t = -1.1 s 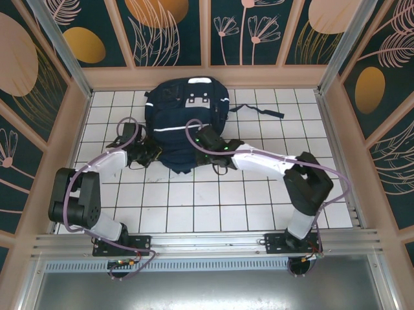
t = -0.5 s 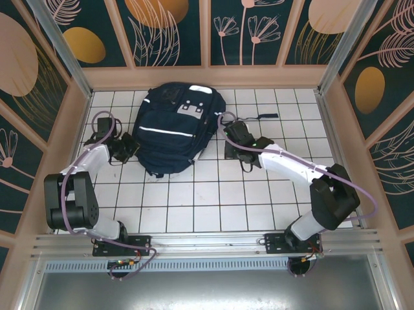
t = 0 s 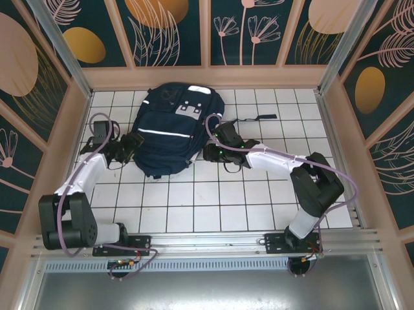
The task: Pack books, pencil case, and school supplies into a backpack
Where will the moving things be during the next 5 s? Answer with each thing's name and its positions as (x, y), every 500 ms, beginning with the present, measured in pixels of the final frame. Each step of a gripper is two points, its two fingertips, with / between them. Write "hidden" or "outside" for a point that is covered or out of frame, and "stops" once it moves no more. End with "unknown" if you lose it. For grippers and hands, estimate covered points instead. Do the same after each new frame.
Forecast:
left gripper: (142, 139)/(134, 154) (156, 147)/(144, 162) (169, 154)/(154, 170) (169, 153)/(154, 170) (169, 153)/(153, 170) (173, 155)/(159, 172) (174, 155)/(161, 171) (175, 156)/(164, 169) (172, 158)/(167, 163) (166, 157)/(163, 161) (160, 157)/(157, 160)
right gripper: (203, 149)/(204, 157) (201, 150)/(202, 156) (198, 150)/(199, 156) (197, 146)/(198, 152) (196, 142)/(197, 148) (182, 158)/(184, 165) (182, 158)/(186, 167) (185, 160)/(189, 169) (197, 159)/(199, 164) (216, 145)/(217, 150) (229, 138)/(231, 142)

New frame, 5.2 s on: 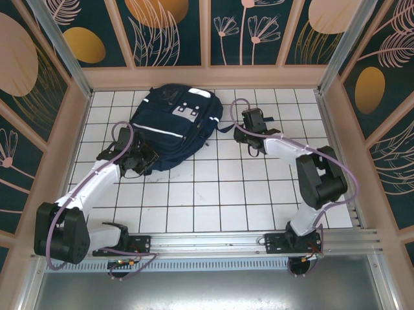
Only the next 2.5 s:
navy blue backpack: (175, 125) (183, 127) stops
left gripper: (158, 157)/(155, 160) (189, 152)/(186, 156) (178, 112)/(180, 124) (117, 137)/(145, 131) (103, 147)/(135, 136) (102, 148)/(134, 139)
right gripper: (234, 135)/(236, 139) (233, 120)/(236, 129) (254, 122)/(264, 133) (272, 137)/(300, 144) (276, 140)/(308, 144) (277, 140)/(309, 142)

